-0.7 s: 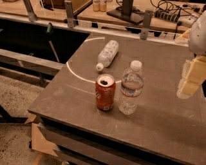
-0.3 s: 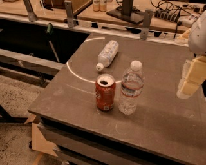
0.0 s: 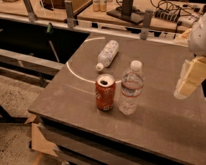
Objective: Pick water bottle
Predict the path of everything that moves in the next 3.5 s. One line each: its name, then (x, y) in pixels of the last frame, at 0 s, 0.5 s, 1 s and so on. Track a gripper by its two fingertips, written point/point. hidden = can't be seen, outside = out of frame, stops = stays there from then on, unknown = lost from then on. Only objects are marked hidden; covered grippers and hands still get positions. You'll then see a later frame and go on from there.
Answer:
clear water bottle with red-edged label: (131, 89) (131, 89) (130, 89) (129, 90) (128, 91) (128, 91) (147, 78) (165, 65)
robot gripper: (174, 42)/(178, 96) (165, 50)/(165, 102) (150, 57)/(151, 102) (132, 64)/(135, 100) (113, 70)/(120, 98) (113, 73)/(118, 94) (134, 61)/(137, 79) (155, 48)/(155, 65)

